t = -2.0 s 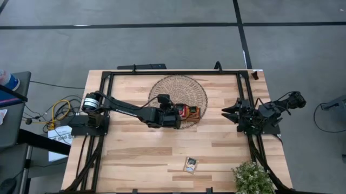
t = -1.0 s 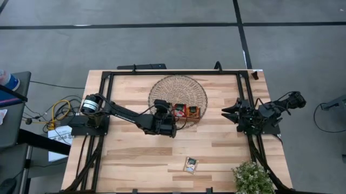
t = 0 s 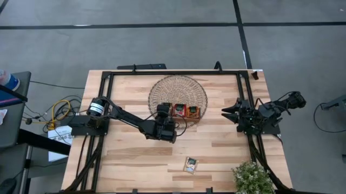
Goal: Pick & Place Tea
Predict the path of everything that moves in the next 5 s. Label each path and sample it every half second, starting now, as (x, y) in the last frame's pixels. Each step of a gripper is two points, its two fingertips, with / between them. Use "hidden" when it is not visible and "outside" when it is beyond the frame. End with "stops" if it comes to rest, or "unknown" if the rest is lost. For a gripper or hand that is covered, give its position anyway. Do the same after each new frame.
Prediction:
robot's left gripper: (167, 109)/(167, 109) (167, 110)/(167, 110) (166, 111)/(166, 112) (166, 109)/(165, 112) (163, 105)/(162, 109) (165, 101)/(166, 107) (175, 135)/(177, 142) (188, 164)/(187, 171) (196, 160)/(195, 167) (195, 156)/(194, 162) (190, 154)/(189, 160)

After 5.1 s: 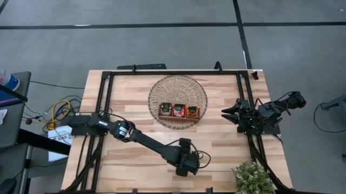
robot's left gripper: (186, 152)/(185, 158) (169, 149)/(168, 155) (169, 154)/(169, 160) (170, 156)/(170, 161) (170, 155)/(170, 156) (171, 134)/(171, 134) (174, 114)/(174, 114) (164, 109)/(164, 109) stops

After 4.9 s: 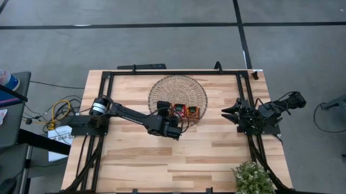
robot's left gripper: (166, 110)/(166, 110) (165, 112)/(165, 112) (166, 113)/(166, 113) (167, 114)/(167, 114) (168, 112)/(168, 115) (167, 100)/(166, 103) (147, 106)/(150, 110) (137, 115)/(139, 118) (132, 116)/(134, 119) (131, 110)/(133, 113) (126, 103)/(127, 106)
robot's right gripper: (221, 115)/(221, 111) (221, 115)/(221, 111) (221, 115)/(221, 111) (221, 115)/(221, 111) (221, 115)/(221, 111) (221, 115)/(221, 111) (221, 114)/(221, 111) (223, 120)/(222, 116) (224, 124)/(223, 120) (225, 124)/(223, 120) (231, 123)/(228, 119)

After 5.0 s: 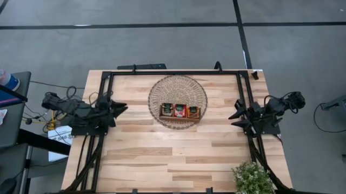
robot's left gripper: (127, 104)/(128, 107) (130, 104)/(131, 107) (128, 102)/(130, 104) (127, 101)/(129, 104) (127, 100)/(128, 102) (130, 104)/(131, 106) (133, 124)/(132, 127) (133, 127)/(131, 131) stops
robot's right gripper: (231, 124)/(228, 119) (227, 123)/(225, 118) (227, 123)/(225, 118) (222, 127)/(220, 122) (220, 129)/(218, 124) stops

